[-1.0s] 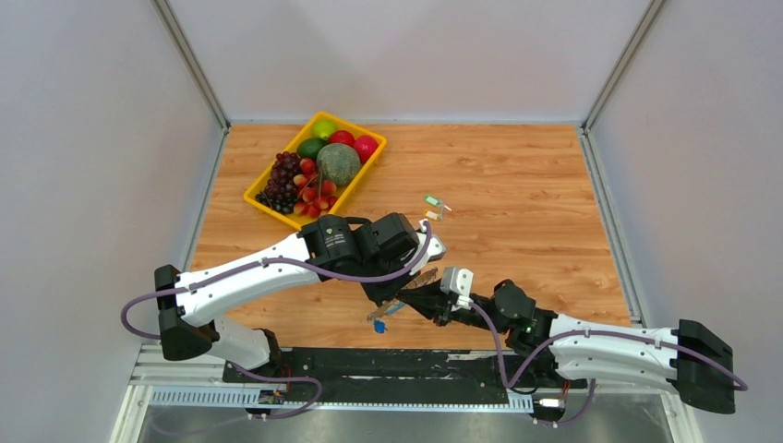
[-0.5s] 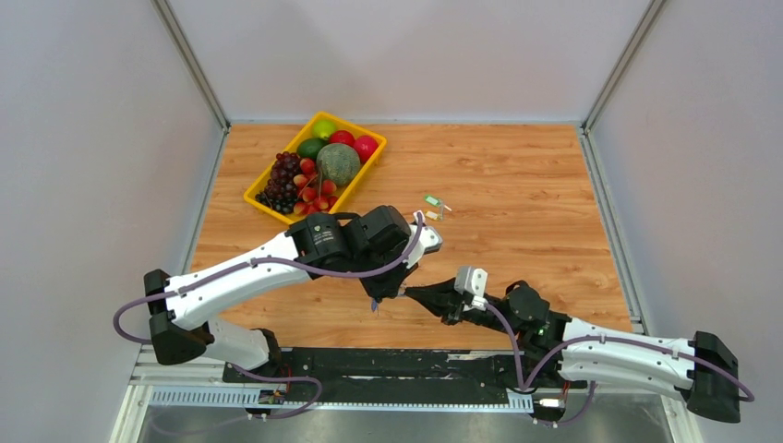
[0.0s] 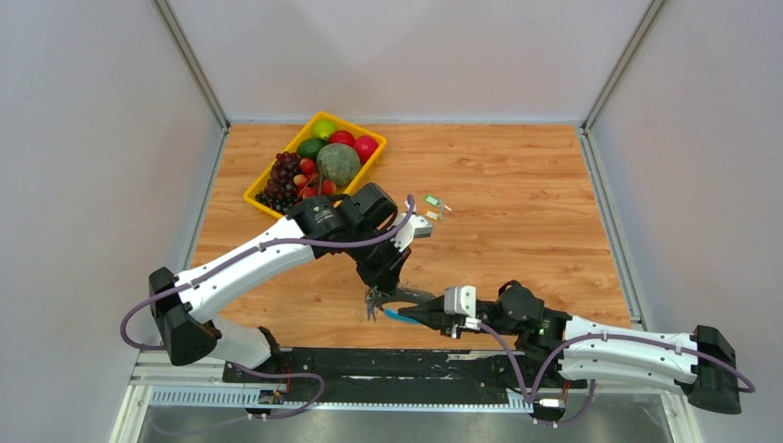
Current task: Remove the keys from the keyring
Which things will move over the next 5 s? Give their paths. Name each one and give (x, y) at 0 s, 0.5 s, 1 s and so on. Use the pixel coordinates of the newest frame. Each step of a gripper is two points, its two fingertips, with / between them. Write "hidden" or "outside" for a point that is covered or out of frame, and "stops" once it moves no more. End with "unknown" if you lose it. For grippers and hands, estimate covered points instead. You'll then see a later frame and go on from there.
key with blue tag: (371, 310) (367, 297) (364, 296) (366, 315) (378, 334) (388, 339) (384, 330) (379, 321) (376, 317) (378, 324) (381, 329)
robot's left gripper: (395, 295)/(395, 295) (393, 302)/(393, 302) (391, 294)/(391, 294) (389, 296)/(389, 296) (398, 309)/(398, 309) (403, 311)/(403, 311) stops
robot's right gripper: (398, 312)/(398, 312) (401, 310)/(402, 303) (398, 326)/(399, 319) (408, 301)/(412, 292) (409, 297)/(415, 286) (417, 304)/(420, 293) (409, 312)/(411, 301) (407, 308)/(409, 300) (406, 303)/(408, 296) (409, 300)/(412, 293) (415, 293)/(419, 283)

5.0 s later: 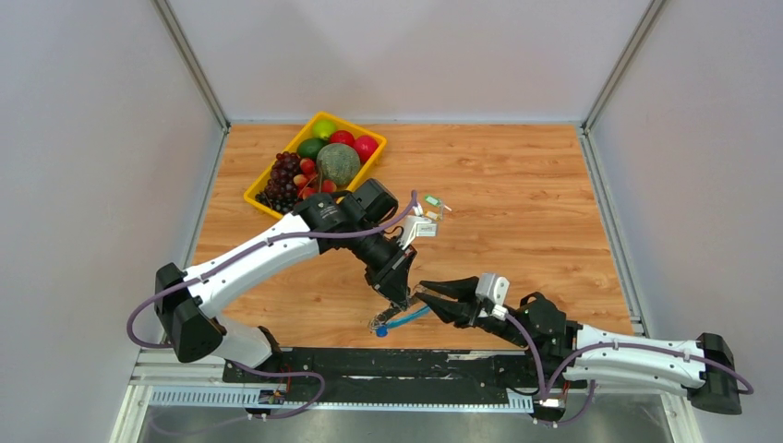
large metal keyring with blue handle: (405, 307) (405, 309) (402, 308) (404, 300) (408, 304) (407, 302) (403, 293) (399, 283) stops
key with blue tag: (380, 330) (384, 324) (377, 314) (378, 308) (382, 318) (380, 311) (372, 289) (365, 266) stops
robot's left gripper: (407, 309)/(407, 309) (408, 307)/(408, 307) (406, 307)/(406, 307) (407, 305)/(407, 305) (408, 306)/(408, 306) (410, 297)/(410, 297) (408, 245)/(408, 245) (435, 210)/(435, 210) (397, 204)/(425, 213) (336, 179)/(373, 188) (304, 188)/(343, 200)
robot's right gripper: (415, 292)/(420, 282) (412, 300)/(416, 287) (407, 299)/(412, 287) (409, 291)/(409, 290) (412, 299)/(412, 299) (410, 310)/(410, 310) (445, 273)/(445, 273) (463, 266)/(463, 266) (457, 256)/(494, 245) (439, 229)/(481, 215) (456, 211)/(500, 199)

